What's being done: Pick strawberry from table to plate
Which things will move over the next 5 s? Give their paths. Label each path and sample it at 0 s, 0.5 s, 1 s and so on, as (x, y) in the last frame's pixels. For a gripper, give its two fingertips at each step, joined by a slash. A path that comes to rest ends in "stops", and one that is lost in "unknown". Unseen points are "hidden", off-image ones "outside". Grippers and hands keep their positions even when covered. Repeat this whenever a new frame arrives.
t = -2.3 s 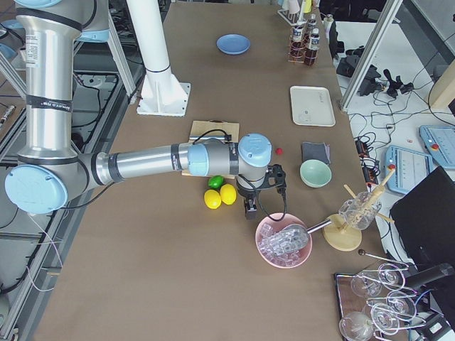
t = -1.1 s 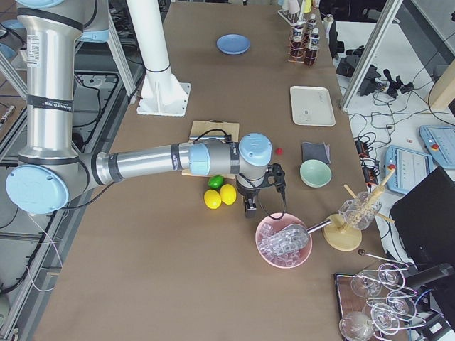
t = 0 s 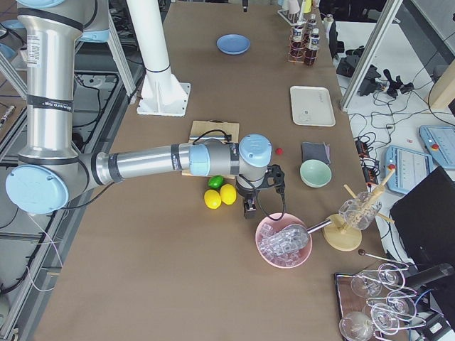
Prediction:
blue plate: (233, 44) (233, 44) (233, 44) (233, 44) (234, 45) (238, 48) (245, 55) (249, 66) (245, 79) (240, 86) (235, 93)
robot's left gripper: (246, 9)/(244, 14) (245, 25)/(244, 30) (241, 34)/(240, 38) (238, 38)/(238, 41) (237, 40)/(237, 41) (239, 43)/(239, 43) (247, 48)/(247, 48) (246, 60)/(246, 60) (240, 73)/(240, 73) (233, 81)/(233, 82) (230, 83)/(230, 84)
robot's right gripper: (242, 191)/(247, 214) (242, 191)/(246, 214) (242, 191)/(246, 214) (242, 190)/(246, 212) (243, 188)/(247, 210) (255, 173)/(259, 194) (269, 150)/(274, 169) (277, 142)/(282, 159) (280, 139)/(283, 154) stops

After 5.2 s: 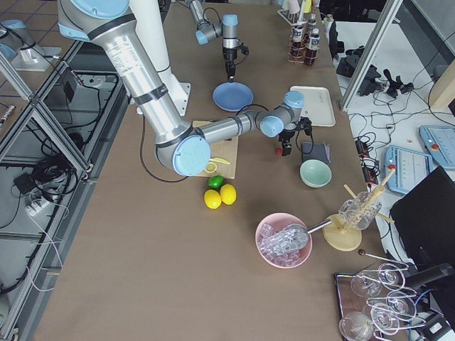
red strawberry: (279, 151) (279, 146) (279, 140) (278, 134) (253, 116) (232, 100) (230, 97) (231, 97) (232, 97) hidden hidden
robot's left gripper: (229, 82)/(231, 84) (229, 78)/(232, 81) (229, 77)/(232, 80) (233, 69)/(236, 72) (244, 51)/(245, 55) (250, 37)/(250, 41) (250, 35)/(250, 39) (250, 34)/(250, 38) (251, 31)/(251, 34) (255, 21)/(254, 25) (259, 6)/(257, 11)
robot's right gripper: (280, 142)/(283, 156) (278, 147)/(280, 157) (277, 149)/(278, 154) (276, 131)/(277, 137) (254, 107)/(254, 112) (231, 97)/(230, 102) (230, 95)/(229, 99) (231, 93)/(230, 100) (242, 87)/(242, 100) (261, 111)/(265, 126) (267, 148)/(273, 167)

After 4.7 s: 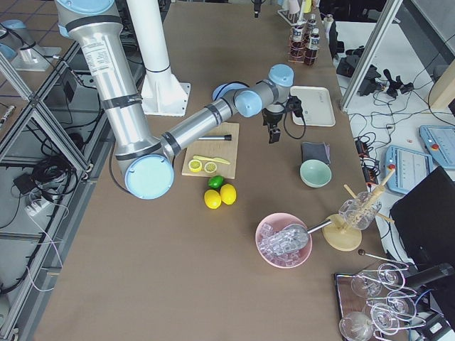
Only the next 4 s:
robot's left gripper: (257, 15)/(255, 19) outside/(257, 5) outside/(256, 1) outside outside outside stops
robot's right gripper: (265, 126)/(271, 142) (266, 166)/(273, 187) (262, 209)/(268, 235) (259, 224)/(265, 250) (257, 230)/(262, 257) (256, 229)/(261, 256) stops

